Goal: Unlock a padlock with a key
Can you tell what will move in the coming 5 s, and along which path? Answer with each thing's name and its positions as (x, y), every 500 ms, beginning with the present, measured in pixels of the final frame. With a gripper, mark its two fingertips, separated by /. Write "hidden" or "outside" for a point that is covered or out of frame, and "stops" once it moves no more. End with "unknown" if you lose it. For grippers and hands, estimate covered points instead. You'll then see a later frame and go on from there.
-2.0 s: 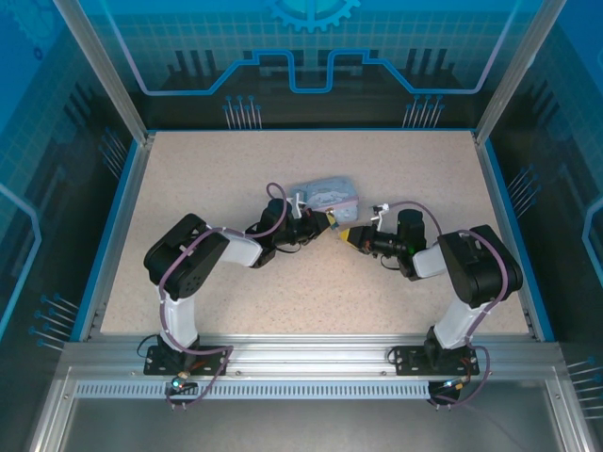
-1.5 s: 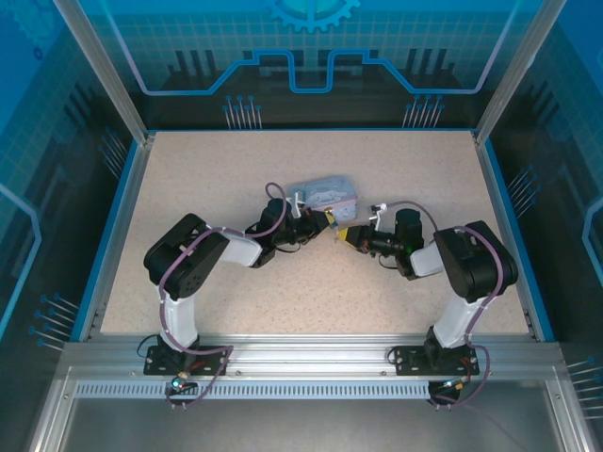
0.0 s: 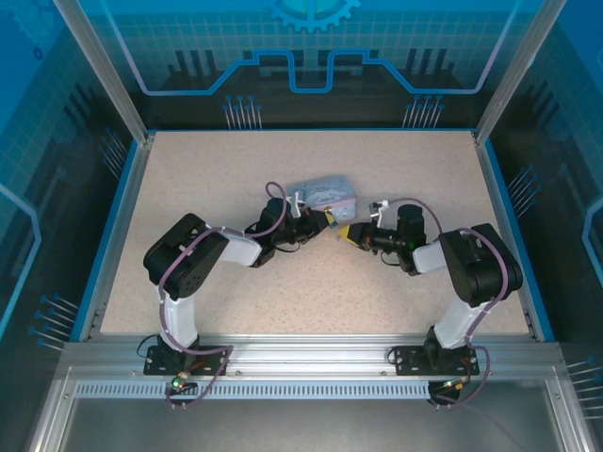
robot's left gripper: (329, 216)/(330, 216) (329, 216)/(330, 216) (328, 216)/(329, 215) (329, 214)/(330, 214) (330, 217)/(331, 216) (331, 218)/(332, 217) (333, 215)/(334, 214) (333, 213)/(334, 212) (334, 215)/(335, 215) (334, 215)/(335, 215) (318, 211)/(319, 210)

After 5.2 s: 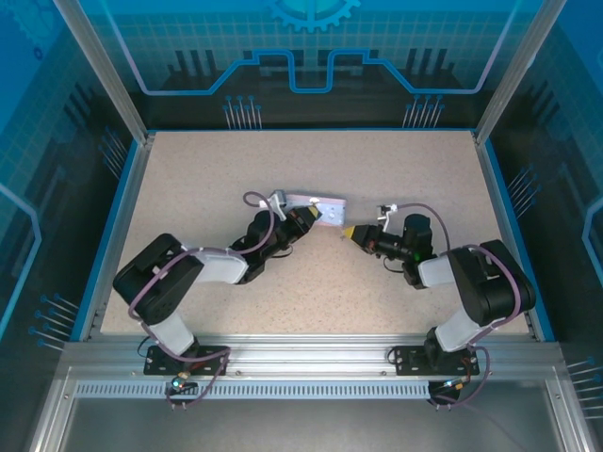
blue and pink tin box: (314, 209) (318, 218) (323, 225) stops
small padlock: (318, 212) (321, 222) (323, 230) stops
robot's left gripper: (310, 208)/(311, 207) (314, 221)/(315, 221) (317, 224)/(318, 223) stops
robot's right gripper: (346, 230)/(346, 230) (342, 242)/(343, 242) (346, 242)/(346, 242) (339, 237)/(339, 237) stops

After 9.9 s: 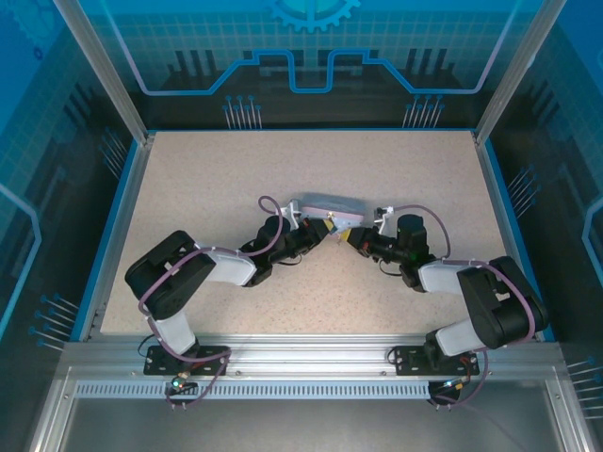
robot's left gripper: (328, 222)/(329, 222) (329, 223)/(330, 222) (329, 221)/(330, 220) (332, 220)/(334, 218) (338, 224)/(340, 223) (336, 225)/(341, 222) (327, 229)/(336, 223) (324, 231)/(328, 227) (324, 234)/(327, 231) (325, 232)/(327, 231) (324, 225)/(325, 224)
robot's right gripper: (343, 233)/(343, 233) (340, 233)/(340, 233) (341, 230)/(341, 230) (342, 230)/(342, 230) (343, 229)/(343, 229) (342, 229)/(342, 229) (341, 233)/(341, 234) (335, 241)/(335, 241) (334, 241)/(334, 242) (334, 240)/(335, 243) (343, 235)/(352, 241)

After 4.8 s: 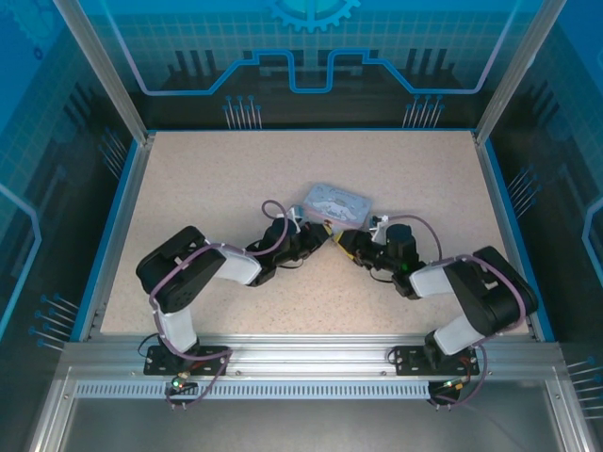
blue and pink tin box: (336, 209) (334, 210) (332, 210) (331, 210) (329, 209) (327, 209) stops
small padlock: (330, 232) (326, 226) (322, 221) (322, 221) (322, 220) stops
small metal key: (334, 237) (333, 244) (333, 250) (325, 232) (325, 229) (325, 227) stops
robot's left gripper: (325, 228)/(327, 227) (321, 221)/(322, 220) (318, 218)/(319, 217) (319, 218)/(320, 217) (319, 219)/(320, 218) (320, 219)/(321, 217) stops
robot's right gripper: (336, 235)/(340, 242) (345, 238)/(360, 234) (331, 252)/(345, 238) (322, 239)/(332, 229) (327, 234)/(335, 226) (330, 229)/(337, 223) (329, 227)/(333, 224) stops

